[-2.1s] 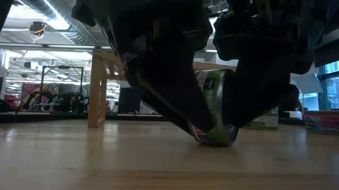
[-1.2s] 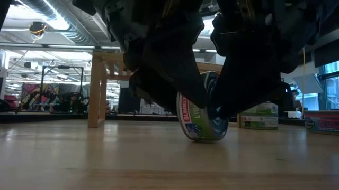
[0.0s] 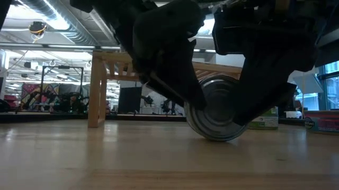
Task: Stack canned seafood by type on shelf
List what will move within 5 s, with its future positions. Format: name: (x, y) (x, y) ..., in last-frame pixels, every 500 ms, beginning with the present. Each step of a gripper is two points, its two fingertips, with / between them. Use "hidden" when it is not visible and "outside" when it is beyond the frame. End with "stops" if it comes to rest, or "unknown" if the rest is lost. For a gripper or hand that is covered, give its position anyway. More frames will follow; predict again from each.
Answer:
green tuna can: (217, 108) (204, 108) (204, 54) (200, 14) (194, 7) (190, 24) (187, 41) (187, 47) (186, 47) (184, 43) (181, 43)
wooden slatted shelf: (166, 89) (166, 89) (166, 89) (166, 89) (164, 89) (160, 89) (156, 89) stops
robot's left gripper: (192, 108)/(203, 108) (198, 106)/(204, 107) (201, 72)/(205, 70) outside (186, 9)/(188, 12) (185, 40)/(186, 45) (184, 45)/(185, 50) (185, 44)/(186, 49) (186, 42)/(186, 49) (183, 36)/(184, 43) (180, 40)/(179, 46)
robot's right gripper: (233, 111)/(235, 123) (242, 111)/(242, 124) (265, 28)/(259, 55) outside outside (221, 8)/(224, 12) (203, 31)/(206, 34) (196, 31)/(199, 33) (194, 39)/(198, 40) stops

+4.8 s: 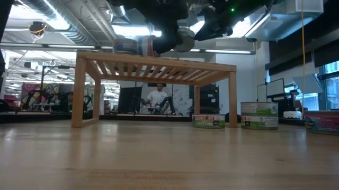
green tuna can: (182, 40) (179, 47) (178, 48) (176, 50) (175, 51) (175, 52) (175, 52) (175, 54) (175, 55) (176, 56) (178, 56)
blue and pink salmon can: (148, 47) (141, 45) stops
robot's left gripper: (182, 35)/(182, 42) (179, 42)/(178, 49) (176, 44)/(176, 51) (177, 47)/(177, 54) (177, 48)/(176, 55) (177, 47)/(176, 56) (177, 47)/(176, 57) (179, 45)/(178, 56) (180, 44)/(179, 54) (183, 41)/(182, 52) (179, 24)/(179, 36)
robot's right gripper: (194, 39)/(198, 40) (191, 37)/(194, 38) (185, 38)/(188, 40) (185, 42)/(188, 43) (185, 42)/(188, 43) (185, 42)/(188, 43) (182, 39)/(185, 40) (178, 44)/(181, 45) stops

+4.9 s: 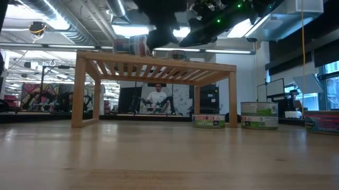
blue and pink salmon can: (140, 46) (140, 46) (140, 46) (141, 46) (141, 46) (143, 46) (146, 44) (149, 45) (151, 49) stops
robot's left gripper: (179, 30)/(178, 42) outside/(163, 5) (123, 17)/(129, 19) (113, 35)/(120, 38) (117, 42)/(126, 45) (119, 43)/(129, 46) (124, 45)/(134, 45) (118, 49)/(126, 51) (123, 35)/(129, 37) (137, 10)/(138, 3) (130, 30)/(124, 24)
robot's right gripper: (179, 46)/(183, 46) (176, 41)/(179, 42) (171, 26)/(175, 28) (164, 21)/(168, 24) (156, 34)/(161, 36) (147, 39)/(153, 41) (141, 27)/(147, 30) (142, 36)/(147, 38) (156, 20)/(160, 22) outside outside

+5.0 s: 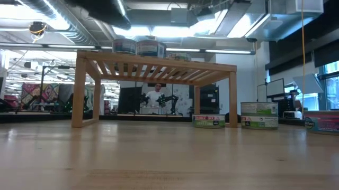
green tuna can: (209, 121) (209, 121) (209, 121) (209, 121) (209, 121) (209, 121) (213, 115) (217, 111) (224, 111) (231, 111) (230, 111)
robot's left gripper: (130, 30)/(124, 24) (130, 69)/(121, 74) (132, 69)/(124, 74) (133, 68)/(125, 72) (134, 67)/(126, 71) (134, 67)/(126, 71) (134, 67)/(126, 71) (134, 67)/(127, 70) (135, 67)/(128, 69) (139, 69)/(137, 70) (163, 75)/(168, 73)
robot's right gripper: outside (204, 22)/(201, 33) (219, 96)/(213, 89) (221, 121)/(213, 110) (219, 124)/(213, 116) (219, 125)/(215, 118) (220, 126)/(216, 120) (231, 132)/(223, 126) (239, 134)/(230, 127) (234, 87)/(226, 82) (227, 90)/(221, 85)

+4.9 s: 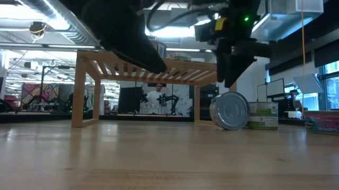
robot's left gripper: (161, 72)/(165, 71) (166, 81)/(170, 80) stops
robot's right gripper: (226, 87)/(220, 82) (227, 93)/(220, 90) (226, 93)/(220, 91) (225, 92)/(219, 90) (225, 92)/(219, 90) (222, 92)/(216, 89) (222, 96)/(216, 93) (225, 97)/(218, 96) stops

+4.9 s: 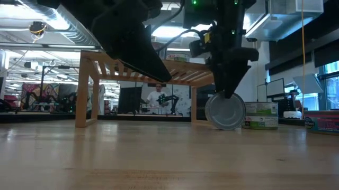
green tuna can: (225, 111) (225, 111) (225, 111) (225, 111) (234, 111) (244, 111) (254, 110) (256, 93) (204, 24) (189, 18) (183, 29)
robot's left gripper: (165, 80)/(170, 80) (165, 81)/(170, 80) (165, 80)/(168, 79) (154, 39)/(150, 29) (150, 31)/(144, 20) (150, 31)/(144, 20) (150, 30)/(144, 19) outside outside outside (159, 3)/(163, 0)
robot's right gripper: (227, 98)/(219, 95) (226, 101)/(218, 97) (227, 104)/(219, 100) (228, 104)/(220, 101) (235, 105)/(224, 103) (243, 104)/(233, 104) (251, 103)/(244, 104) (252, 82)/(245, 89) (204, 15)/(202, 24) (191, 12)/(191, 18) (180, 31)/(182, 38)

